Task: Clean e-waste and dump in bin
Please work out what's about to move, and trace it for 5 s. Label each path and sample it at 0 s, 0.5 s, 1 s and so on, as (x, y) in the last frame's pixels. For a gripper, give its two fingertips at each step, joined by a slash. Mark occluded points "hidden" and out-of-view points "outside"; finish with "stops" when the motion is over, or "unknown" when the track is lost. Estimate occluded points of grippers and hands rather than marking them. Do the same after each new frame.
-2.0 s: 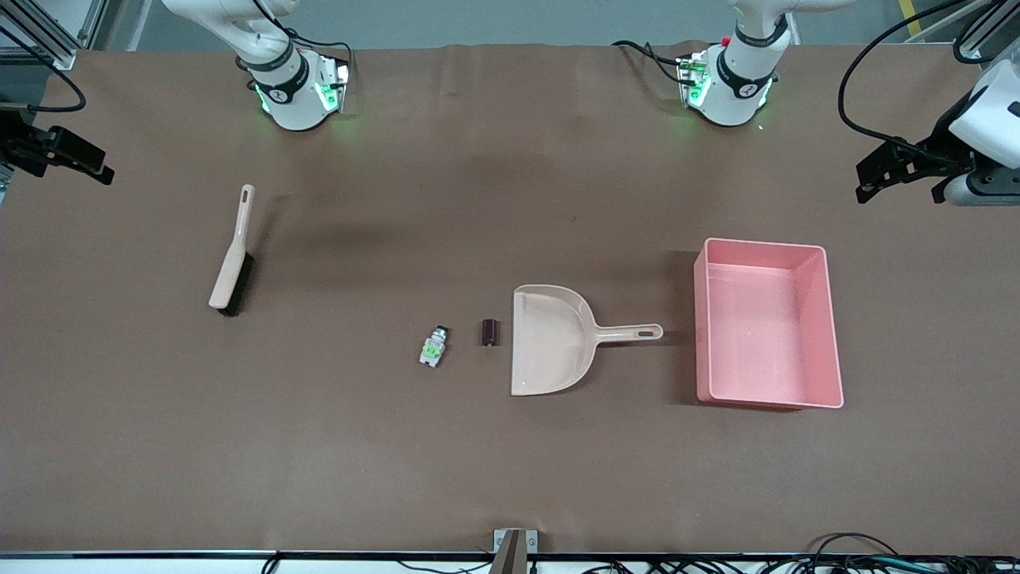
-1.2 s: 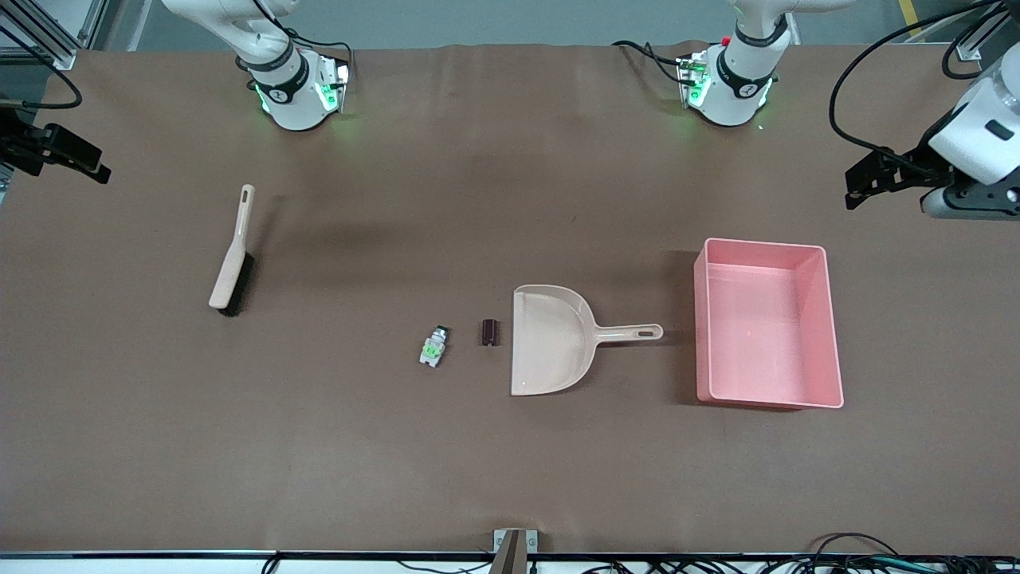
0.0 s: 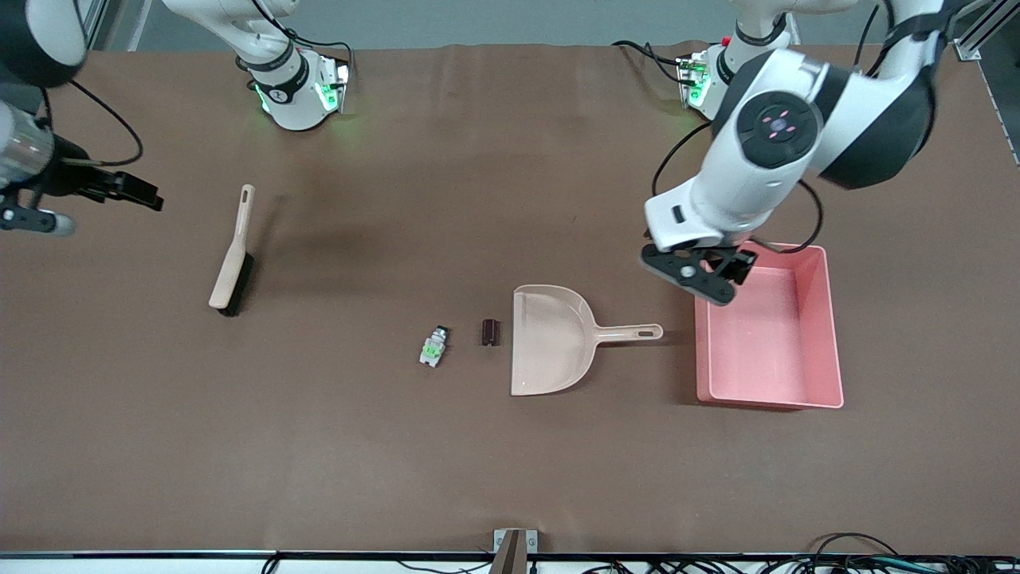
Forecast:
robot's left gripper: (659, 254)/(710, 281) (634, 287)/(668, 327) (627, 311)/(643, 356) (614, 312)/(620, 354) (614, 315)/(617, 352) (615, 316)/(617, 352) (613, 317)/(614, 348) (610, 321)/(610, 347) stops
robot's right gripper: (110, 198)/(162, 206) (162, 210)/(206, 217) (195, 223)/(235, 229) (214, 224)/(253, 230) (218, 238)/(256, 244) (218, 246)/(251, 252) (222, 253)/(249, 258) (223, 256)/(245, 260) stops

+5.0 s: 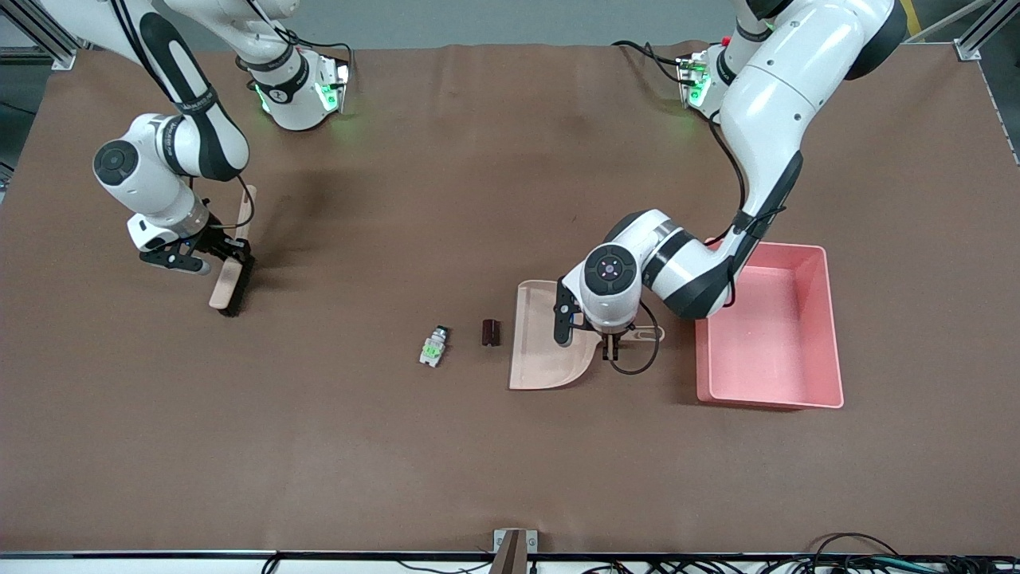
beige hand brush: (236, 260) (273, 263) (312, 270) (340, 282) (366, 281) (395, 268) (410, 266) (408, 305) (416, 312) (427, 316) (445, 314)
robot's right gripper: (228, 259)/(244, 262) (266, 263)/(282, 265) (308, 269)/(325, 271) (334, 283)/(351, 286) (352, 285)/(370, 288) (392, 266)/(409, 269) (399, 267)/(416, 271) (396, 309)/(414, 314) (401, 324)/(419, 329) (418, 317)/(435, 322) (437, 313)/(454, 317)

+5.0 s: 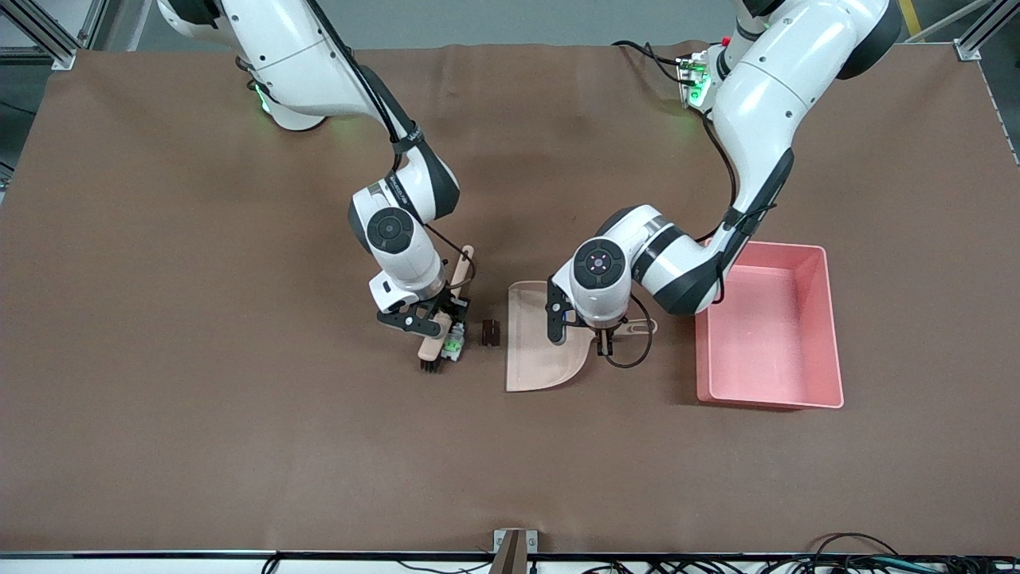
beige hand brush: (446, 314) (450, 313) (460, 309) (466, 309) (474, 309) (482, 309) (490, 309) (497, 309) (502, 309) stops
green and white electronic part: (453, 341) (456, 341) (466, 341) (471, 341) (479, 343) (487, 345) (492, 345) (498, 346) (502, 347) stops
dark cylindrical capacitor: (489, 332) (489, 332) (489, 332) (490, 332) (496, 332) (502, 332) (507, 332) (512, 332) (525, 332) (546, 332) (567, 333)
robot's right gripper: (438, 313)/(455, 317) (441, 311)/(458, 316) (450, 308)/(467, 313) (458, 309)/(475, 314) (466, 307)/(483, 313) (472, 310)/(490, 316) (481, 309)/(498, 315) (487, 309)/(505, 314) (495, 310)/(513, 316) (503, 310)/(520, 316) (507, 309)/(524, 315)

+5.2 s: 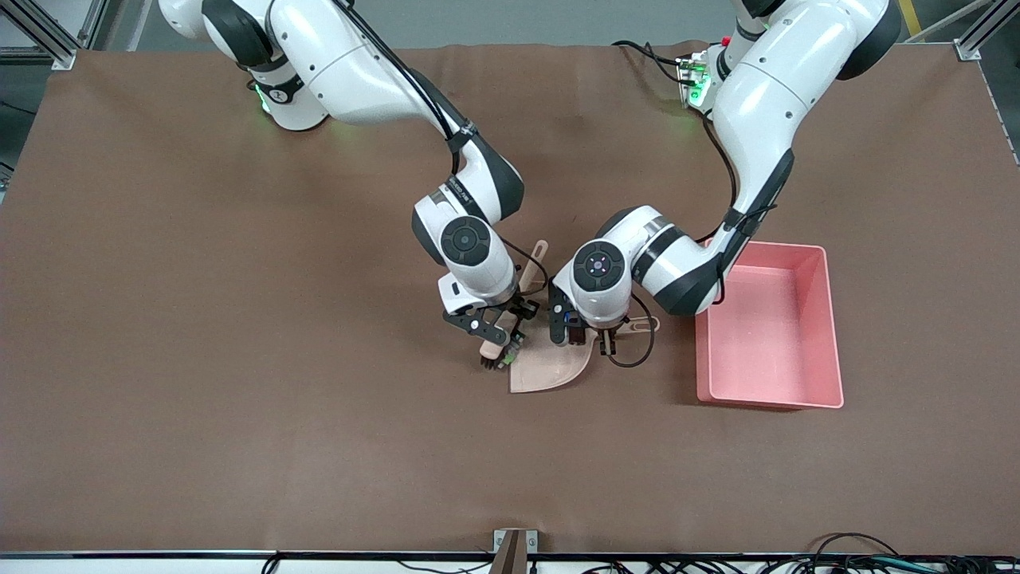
beige hand brush: (512, 308) (495, 311) (471, 324) (474, 328) (491, 326) (506, 316) (522, 309) (504, 311) (463, 315) (361, 306) (287, 285)
beige dustpan: (559, 335) (561, 333) (561, 333) (561, 333) (561, 333) (562, 333) (564, 332) (564, 332) (563, 333) (551, 338) (535, 342)
green and white electronic part: (510, 349) (500, 347) (495, 346) (498, 345) (505, 344) (516, 342) (530, 336) (532, 335) (531, 336) (520, 340) (504, 343)
dark cylindrical capacitor: (577, 333) (579, 333) (579, 333) (579, 333) (579, 333) (580, 333) (581, 332) (582, 332) (581, 333) (570, 338) (554, 342)
robot's left gripper: (606, 324)/(607, 339) (608, 322)/(609, 338) (608, 322)/(609, 338) (608, 322)/(609, 337) (608, 322)/(609, 337) (609, 322)/(610, 337) (611, 321)/(612, 337) (611, 321)/(613, 337) (611, 321)/(612, 337) (601, 328)/(602, 343) (583, 334)/(584, 349)
robot's right gripper: (504, 307)/(522, 314) (488, 306)/(506, 312) (458, 327)/(476, 332) (471, 328)/(489, 332) (482, 325)/(500, 329) (499, 315)/(517, 320) (516, 307)/(533, 314) (512, 308)/(529, 316) (457, 316)/(476, 321) (345, 306)/(365, 309) (269, 284)/(287, 286)

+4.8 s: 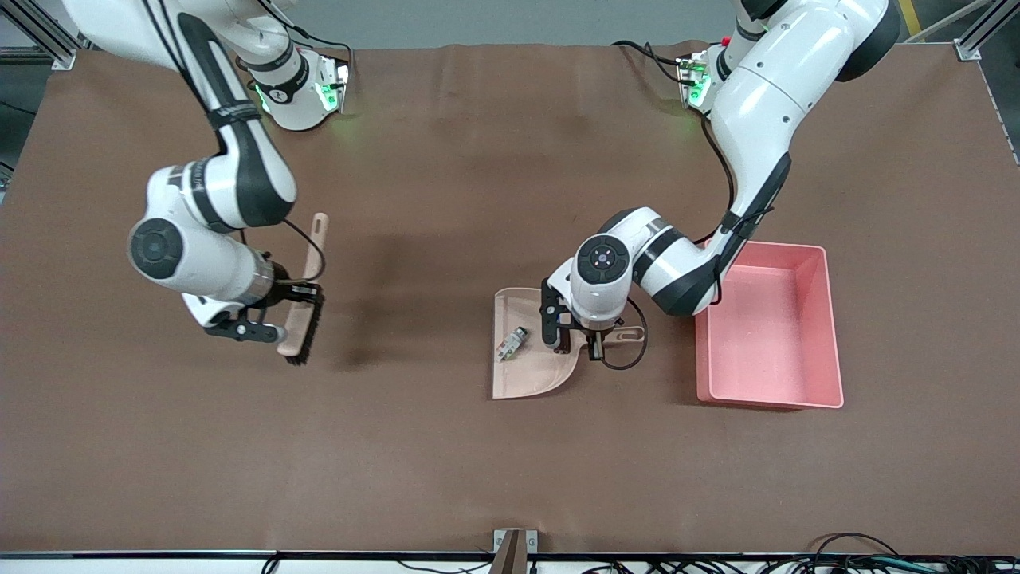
beige hand brush: (306, 297) (267, 272) (246, 263) (238, 261) stops
beige dustpan: (543, 341) (525, 343) (516, 344) (542, 349) (606, 357) (693, 364) (770, 349) (827, 334) (849, 321) (864, 315) (854, 324)
green and white electronic part: (512, 343) (495, 343) (490, 343) (519, 348) (583, 356) (670, 361) (745, 349) (802, 333) (800, 318) (751, 330) (747, 332)
dark cylindrical capacitor: (563, 341) (545, 343) (535, 343) (562, 344) (625, 347) (712, 352) (787, 343) (834, 331) (822, 314) (772, 307) (718, 295)
robot's left gripper: (592, 333)/(593, 348) (572, 333)/(573, 348) (556, 334)/(557, 349) (590, 331)/(593, 348) (653, 332)/(659, 349) (753, 341)/(759, 359) (833, 332)/(839, 350) (894, 322)/(899, 340) (921, 308)/(923, 327) (926, 300)/(929, 319) (936, 310)/(939, 329)
robot's right gripper: (297, 296)/(316, 298) (257, 270)/(275, 272) (226, 259)/(243, 261) (232, 256)/(248, 258) (230, 259)/(246, 260) (229, 260)/(245, 262) (229, 261)/(245, 263) (227, 261)/(250, 264) (223, 262)/(252, 265) (206, 263)/(243, 269) (157, 248)/(200, 253)

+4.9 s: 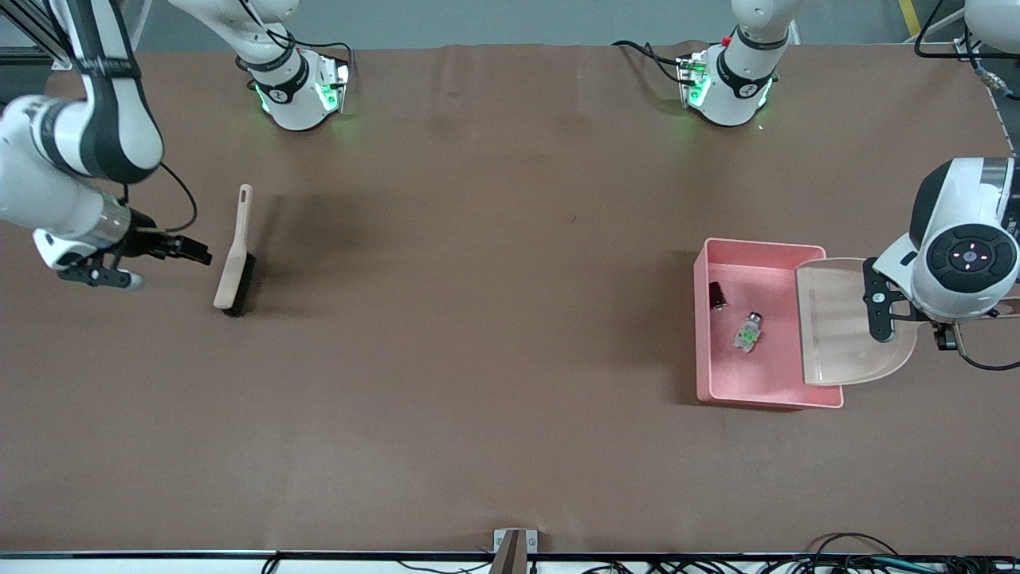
beige dustpan: (869, 319) (789, 343) (657, 344) (583, 340) (569, 336) stops
robot's left gripper: (938, 305)/(941, 324) (863, 325)/(868, 345) (708, 326)/(712, 344) (631, 325)/(633, 341) (614, 325)/(615, 341) (616, 327)/(617, 342) (618, 328)/(618, 343) (616, 327)/(618, 342) (610, 313)/(616, 352) (624, 320)/(655, 361) (664, 318)/(720, 340)
robot's right gripper: (167, 256)/(209, 261) (105, 206)/(154, 210) (33, 186)/(93, 191) outside/(59, 221) (5, 202)/(69, 211) (23, 193)/(87, 202) stops

